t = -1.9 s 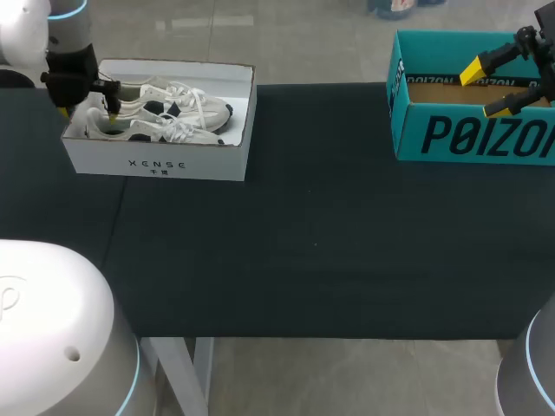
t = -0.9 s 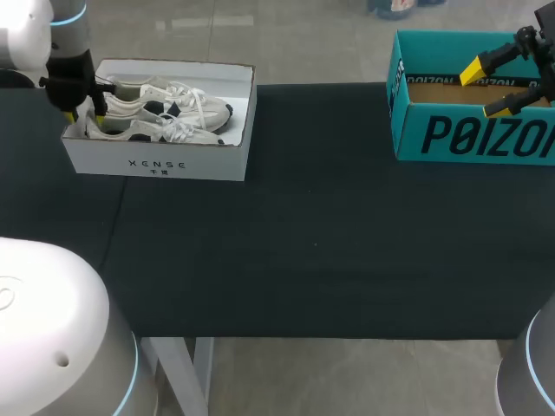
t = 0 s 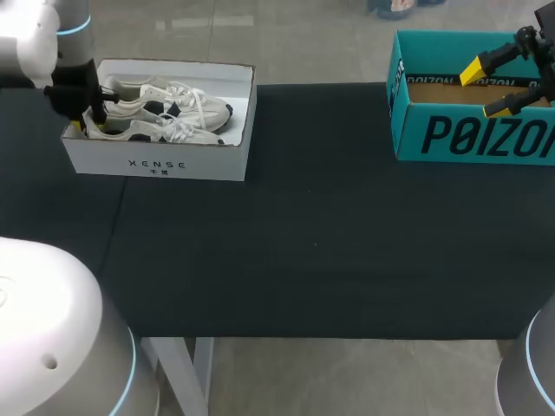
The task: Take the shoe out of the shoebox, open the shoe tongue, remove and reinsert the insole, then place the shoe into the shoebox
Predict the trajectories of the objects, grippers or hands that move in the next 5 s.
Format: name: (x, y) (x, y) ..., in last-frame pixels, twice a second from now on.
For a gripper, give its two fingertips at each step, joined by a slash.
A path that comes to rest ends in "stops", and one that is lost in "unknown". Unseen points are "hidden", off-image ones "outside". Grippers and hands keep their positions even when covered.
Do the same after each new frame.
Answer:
white sneaker with black logo: (153, 139) (154, 136) (149, 113) (163, 82) (190, 89) (221, 111) (235, 124) (270, 150) (295, 176) (305, 194) (314, 212)
robot's left gripper: (97, 131)/(84, 129) (94, 135)/(89, 135) (85, 112)/(80, 111) (97, 78)/(92, 78) (116, 86)/(110, 86) (154, 114)/(149, 113) (151, 116)/(145, 116) (188, 147)/(182, 148) (230, 180)/(225, 180) (244, 194)/(239, 193) (245, 208)/(240, 207)

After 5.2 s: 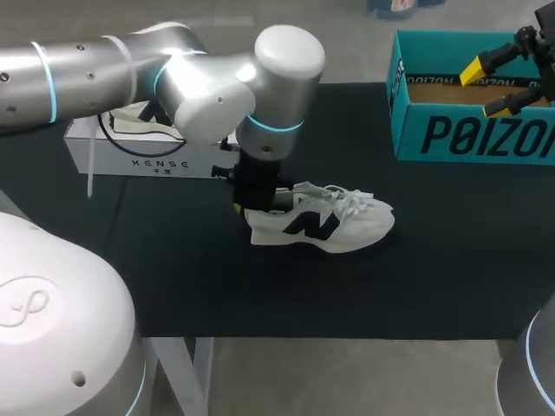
robot's left gripper: (245, 210)/(240, 209) (261, 205)/(232, 201) (260, 172)/(216, 183) (254, 160)/(216, 182) (253, 151)/(222, 184) (247, 150)/(225, 186) (236, 176)/(220, 208) (226, 181)/(220, 213) (225, 183)/(220, 215) (224, 196)/(228, 228) (232, 198)/(238, 229)

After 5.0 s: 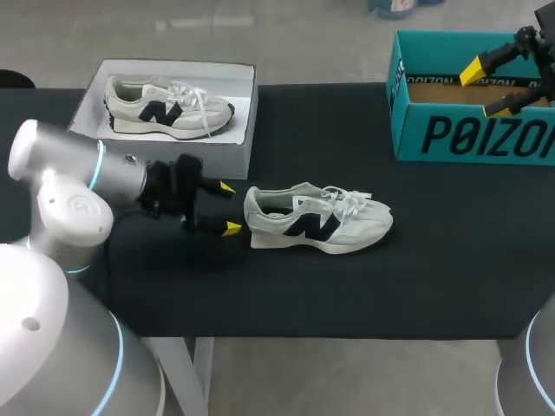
robot's left gripper: (232, 198)/(238, 229) (251, 201)/(253, 230) (260, 208)/(263, 237) (263, 210)/(266, 235) stops
robot's right gripper: (461, 84)/(482, 112) (461, 84)/(482, 112) (461, 84)/(482, 112) (461, 84)/(482, 112) (461, 84)/(482, 112) (432, 81)/(465, 108) (401, 91)/(445, 116) (360, 127)/(407, 136) (324, 146)/(370, 147) (300, 173)/(345, 171) (290, 195)/(333, 190)

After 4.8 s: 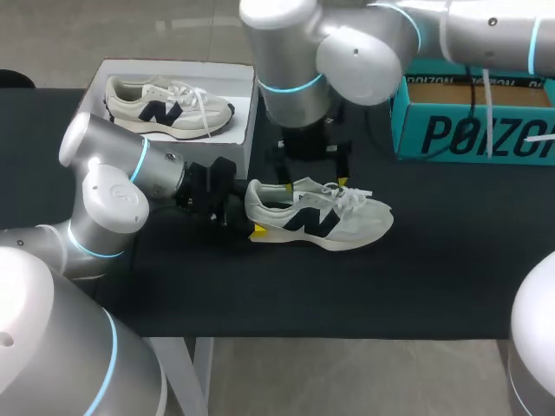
robot's right gripper: (293, 189)/(337, 185) (290, 200)/(332, 194) (294, 204)/(334, 196) (319, 192)/(335, 189) (352, 193)/(354, 192) (386, 202)/(387, 202) (368, 205)/(393, 206) (323, 175)/(368, 174) (299, 173)/(341, 160) (296, 173)/(315, 156) (302, 167)/(302, 166)

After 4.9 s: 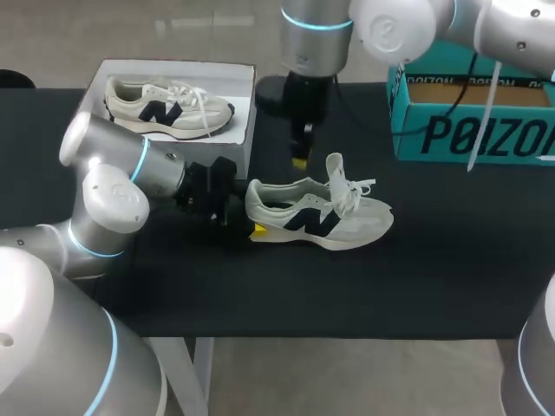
robot's right gripper: (300, 167)/(301, 164) (304, 180)/(304, 180) (305, 184)/(305, 184) (302, 195)/(302, 195) (313, 206)/(313, 206) (314, 207)/(314, 207) (312, 225)/(313, 208) (311, 222)/(311, 216) (309, 219)/(309, 219) (310, 206)/(310, 206) (314, 205)/(314, 205)

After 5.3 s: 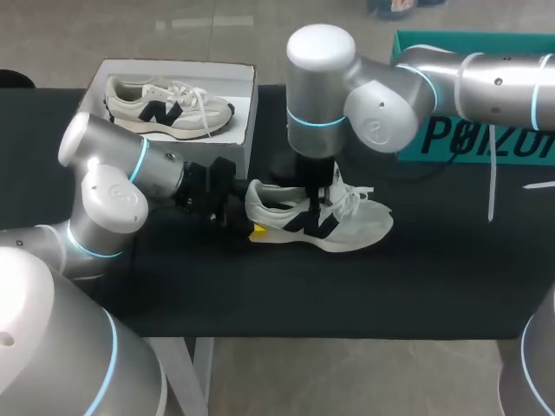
robot's right gripper: (314, 214)/(314, 214) (312, 213)/(312, 213) (311, 220)/(312, 212) (308, 225)/(309, 214) (307, 226)/(307, 217) (305, 221)/(305, 221) (308, 220)/(308, 220) (318, 207)/(318, 207) (304, 219)/(305, 213) (306, 216)/(308, 206) (303, 227)/(304, 220)

